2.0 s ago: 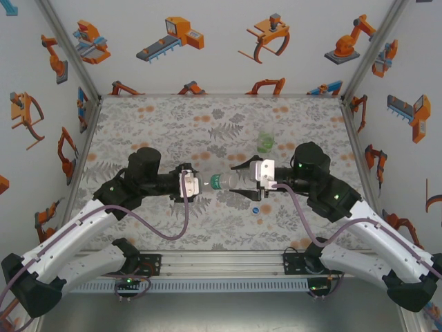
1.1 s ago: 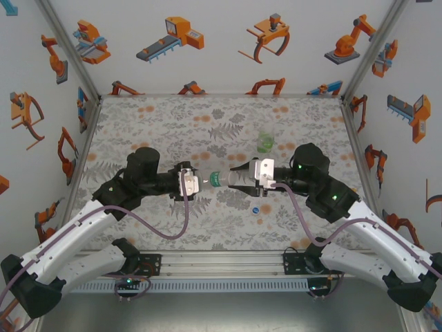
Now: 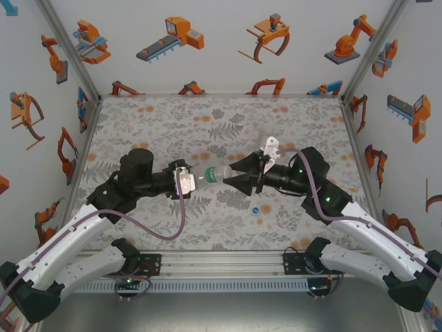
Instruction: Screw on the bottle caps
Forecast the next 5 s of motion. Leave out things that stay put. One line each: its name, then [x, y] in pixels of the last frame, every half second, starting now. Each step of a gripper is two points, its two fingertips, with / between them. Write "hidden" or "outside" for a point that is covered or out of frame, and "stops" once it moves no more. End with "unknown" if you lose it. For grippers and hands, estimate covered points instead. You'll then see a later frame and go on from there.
clear bottle with green label: [204, 176] [203, 172] [202, 167] [202, 166] [202, 165] [204, 168] [206, 173] [207, 178] [207, 180] [206, 178] [204, 175]
white bottle cap: [227, 172] [225, 166] [224, 160] [224, 159] [223, 159] [226, 163] [230, 169] [232, 174] [233, 177] [232, 175] [229, 169]
robot's left gripper: [201, 170]/[203, 186] [199, 163]/[202, 179] [196, 159]/[201, 174] [196, 158]/[200, 173] [196, 158]/[200, 173] [198, 160]/[202, 176] [205, 173]/[206, 189] [205, 174]/[206, 190] [205, 173]/[206, 189] [204, 172]/[206, 188] [200, 168]/[203, 184]
robot's right gripper: [225, 171]/[229, 159] [228, 159]/[234, 152] [227, 145]/[235, 146] [226, 147]/[234, 150] [227, 145]/[233, 148] [228, 148]/[234, 148] [232, 171]/[237, 159] [230, 181]/[232, 167] [229, 182]/[231, 167] [227, 180]/[229, 165] [224, 168]/[228, 157]

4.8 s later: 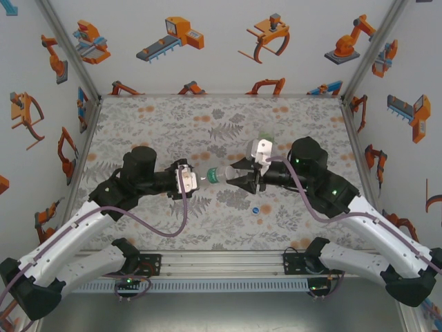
clear bottle with green label: [205, 177] [203, 170] [202, 166] [204, 167] [206, 170] [209, 176] [209, 178] [209, 179] stops
white bottle cap: [230, 172] [226, 164] [223, 159] [225, 161] [229, 164] [234, 172] [235, 175] [235, 177] [236, 180] stops
robot's left gripper: [202, 171]/[204, 187] [198, 164]/[202, 180] [196, 161]/[201, 176] [199, 160]/[203, 175] [202, 163]/[206, 179] [206, 171]/[208, 187] [206, 172]/[207, 188] [206, 172]/[207, 188] [208, 177]/[208, 193] stops
robot's right gripper: [225, 175]/[227, 162] [226, 154]/[232, 150] [227, 148]/[232, 152] [226, 148]/[233, 149] [235, 159]/[247, 148] [228, 182]/[231, 159] [226, 180]/[227, 164] [226, 178]/[227, 164] [231, 186]/[231, 171] [231, 190]/[230, 175] [229, 189]/[228, 174]

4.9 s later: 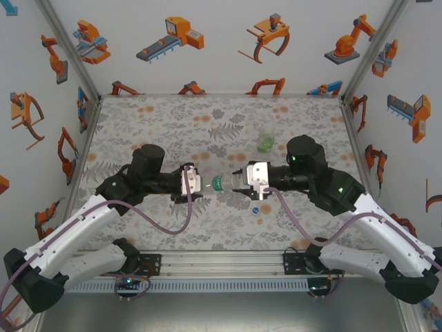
clear bottle with green label: [210, 183] [208, 181] [207, 178] [206, 177] [208, 177] [209, 179] [209, 180] [206, 176] stops
white bottle cap: [235, 182] [233, 179] [231, 175] [230, 172] [232, 173] [234, 176] [234, 178] [230, 173] stops
robot's left gripper: [208, 178]/[208, 194] [205, 174]/[206, 190] [204, 174]/[205, 191] [199, 169]/[202, 185] [205, 171]/[207, 187] [207, 173]/[208, 189] [207, 173]/[208, 190] [206, 173]/[207, 189] [199, 164]/[203, 179] [202, 165]/[205, 181] [206, 170]/[207, 186]
robot's right gripper: [229, 190]/[229, 175] [227, 180]/[230, 166] [227, 169]/[232, 160] [228, 154]/[233, 156] [227, 151]/[239, 155] [234, 170]/[243, 152] [227, 186]/[228, 168] [226, 179]/[229, 165] [225, 151]/[231, 151] [226, 147]/[235, 148] [231, 175]/[238, 155]

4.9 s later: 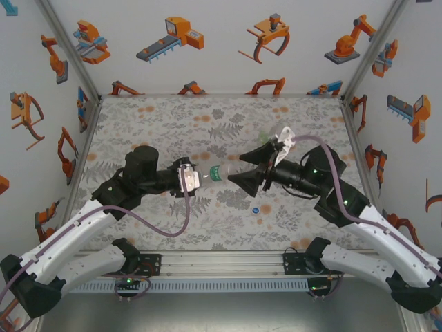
white bottle cap: [231, 170] [232, 174] [233, 178] [229, 170] [225, 162] [228, 165] [230, 169] [232, 173] [233, 177] [232, 174] [231, 171]
robot's right gripper: [232, 165]/[241, 148] [227, 187]/[228, 167] [227, 184]/[228, 169] [224, 165]/[229, 155] [226, 147]/[232, 149] [229, 144]/[239, 146] [229, 169]/[236, 151] [225, 184]/[226, 165] [225, 183]/[227, 165] [225, 178]/[227, 164] [226, 155]/[232, 149]

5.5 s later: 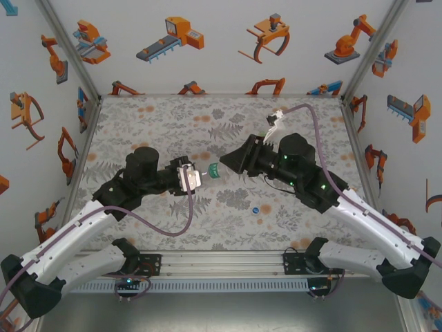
clear bottle with green label: [207, 173] [206, 171] [208, 167] [220, 159] [233, 150] [242, 145] stops
white bottle cap: [229, 167] [228, 165] [230, 160] [235, 148] [241, 135] [244, 125] stops
robot's left gripper: [202, 165]/[205, 181] [201, 163]/[204, 178] [200, 159]/[205, 180] [198, 154]/[205, 177] [195, 147]/[205, 169] [197, 148]/[207, 168] [200, 153]/[208, 173] [206, 160]/[212, 179] [215, 161]/[221, 179] [210, 170]/[217, 186] [209, 173]/[216, 189]
robot's right gripper: [227, 145]/[235, 146] [217, 153]/[227, 155] [218, 149]/[226, 150] [234, 129]/[246, 128] [236, 121]/[246, 118] [235, 121]/[245, 119] [232, 118]/[247, 115] [240, 113]/[256, 110] [262, 120]/[280, 117] [270, 123]/[289, 120] [270, 123]/[288, 121]

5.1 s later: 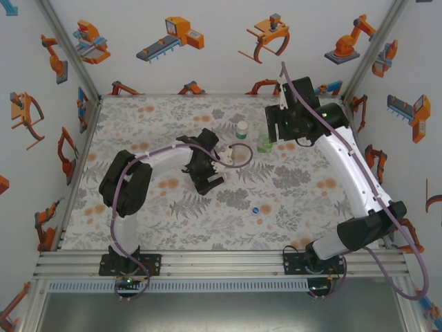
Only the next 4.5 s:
plain clear bottle: [209, 178] [211, 176] [205, 162] [190, 148] [180, 142] [180, 142] [180, 142] [180, 142] [180, 144] [185, 148]
robot's left gripper: [210, 173]/[216, 189] [211, 174]/[216, 185] [208, 154]/[213, 166] [195, 141]/[201, 155] [183, 132]/[191, 147] [183, 133]/[191, 147] [183, 134]/[191, 148] [184, 134]/[191, 149] [184, 136]/[192, 150] [186, 139]/[193, 153]
robot's right gripper: [270, 123]/[288, 121] [271, 124]/[289, 121] [274, 129]/[291, 127] [258, 159]/[273, 157] [247, 190]/[260, 188] [248, 198]/[259, 198] [250, 200]/[259, 200] [251, 200]/[260, 200] [251, 200]/[259, 200] [248, 196]/[256, 196]

